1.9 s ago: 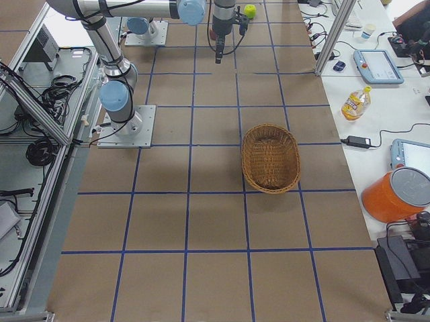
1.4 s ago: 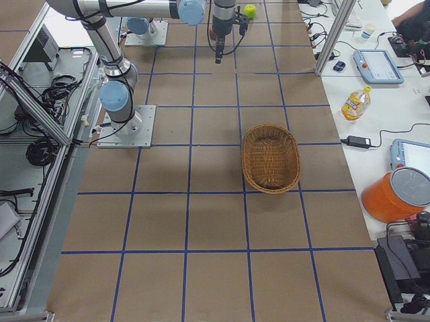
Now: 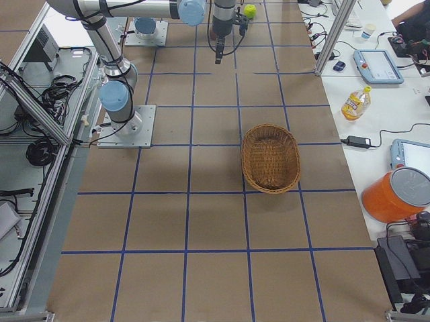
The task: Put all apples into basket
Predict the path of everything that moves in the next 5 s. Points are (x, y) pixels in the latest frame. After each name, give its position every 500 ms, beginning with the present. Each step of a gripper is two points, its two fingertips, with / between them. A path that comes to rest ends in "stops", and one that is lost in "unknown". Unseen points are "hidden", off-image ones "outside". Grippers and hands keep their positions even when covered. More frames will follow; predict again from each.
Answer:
robot's left gripper: (218, 12)/(220, 19) (214, 22)/(216, 29) (212, 27)/(215, 34) (216, 26)/(218, 32) (224, 38)/(227, 43) (226, 54)/(229, 59) (233, 58)/(236, 64) (249, 30)/(253, 35) outside/(245, 4) outside outside/(224, 1)
robot's right gripper: (219, 50)/(218, 63) (219, 50)/(218, 64) (219, 50)/(218, 64) (220, 50)/(219, 64) (221, 51)/(220, 64) (230, 54)/(229, 67) (232, 64)/(232, 77) (233, 66)/(232, 79) (236, 57)/(233, 69) (238, 57)/(234, 68) (240, 59)/(236, 70)

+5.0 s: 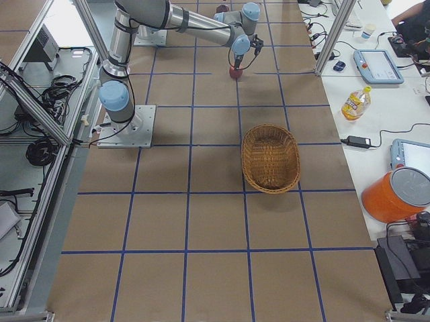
red apple: (236, 72) (236, 72) (236, 72) (236, 72) (238, 73) (243, 86) (253, 122) (262, 157) (265, 167) (266, 172) (267, 176)
dark purple apple: (222, 11) (224, 10) (225, 9) (226, 8) hidden hidden hidden (241, 74) (241, 74) (239, 71) (237, 68)
robot's left gripper: outside/(224, 1) (224, 5)/(222, 10) (223, 9)/(221, 13) (226, 6)/(226, 10) (236, 10)/(237, 14) (238, 33)/(240, 38) (234, 54)/(238, 60) (236, 52)/(240, 58) (245, 18)/(249, 24) outside outside
robot's right gripper: (240, 59)/(236, 70) (240, 59)/(236, 71) (238, 63)/(234, 74) (237, 65)/(233, 75) (238, 63)/(235, 72) (241, 79)/(240, 89) (251, 123)/(252, 135) (263, 151)/(265, 164) (267, 167)/(270, 179) (266, 167)/(271, 182) (262, 148)/(266, 164)

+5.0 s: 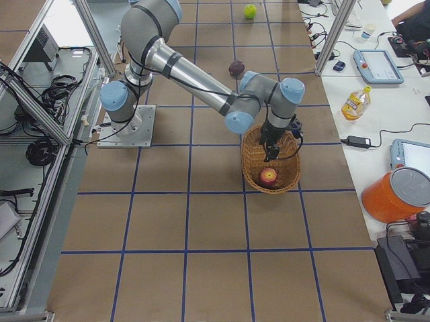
dark purple apple: (236, 68) (236, 68) (236, 68) (236, 68) (236, 68) (236, 68) (236, 68) (237, 68) (237, 67) (239, 76) (247, 105)
green apple: (250, 11) hidden hidden hidden hidden hidden hidden hidden hidden (249, 13) (248, 32)
robot's left gripper: outside outside/(257, 3) (255, 1)/(255, 8) (253, 4)/(254, 11) (251, 6)/(251, 13) (247, 6)/(248, 12) (245, 7)/(246, 13) (245, 2)/(246, 8) (243, 4)/(244, 9) (239, 7)/(240, 12) (244, 27)/(246, 33)
robot's right gripper: (261, 145)/(266, 161) (254, 85)/(258, 99) (242, 54)/(247, 68) (241, 50)/(249, 61) (236, 53)/(244, 64) (233, 58)/(241, 68) (233, 61)/(240, 71) (236, 62)/(243, 72) (237, 64)/(242, 73) (239, 65)/(243, 75) (247, 94)/(249, 106)

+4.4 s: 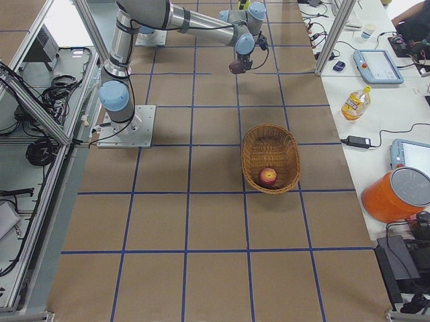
dark purple apple: (237, 67) (245, 97) (252, 127) (259, 150) (261, 158) (260, 159) stops
green apple: (249, 8) (249, 26) (248, 45) (246, 60) (243, 66) stops
robot's left gripper: (239, 5)/(240, 10) (243, 20)/(244, 25) (245, 44)/(248, 51) (238, 58)/(241, 65) (237, 60)/(240, 67) (249, 25)/(253, 33) outside outside outside outside outside
robot's right gripper: (238, 63)/(243, 72) (245, 83)/(247, 95) (256, 123)/(259, 136) (261, 147)/(265, 159) (264, 154)/(268, 166) (264, 147)/(270, 162) (260, 115)/(268, 128) (255, 81)/(258, 94) (251, 63)/(250, 76) (246, 57)/(243, 69) (242, 60)/(239, 71)

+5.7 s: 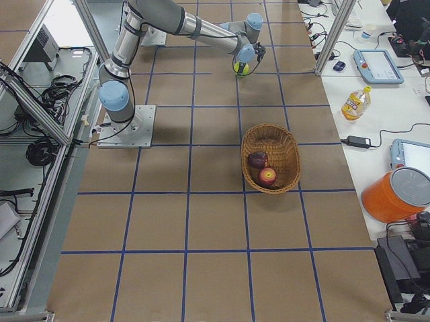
green apple: (241, 69) (249, 82) (256, 94) (262, 108) (263, 124) (264, 138) (262, 140) (260, 141) stops
robot's right gripper: (242, 64)/(239, 75) (246, 61)/(243, 71) (257, 75)/(255, 86) (264, 111)/(264, 124) (266, 129)/(267, 143) (263, 134)/(264, 147) (263, 132)/(264, 147) (262, 106)/(264, 121) (248, 65)/(249, 79) (228, 50)/(228, 63) (223, 50)/(222, 64)

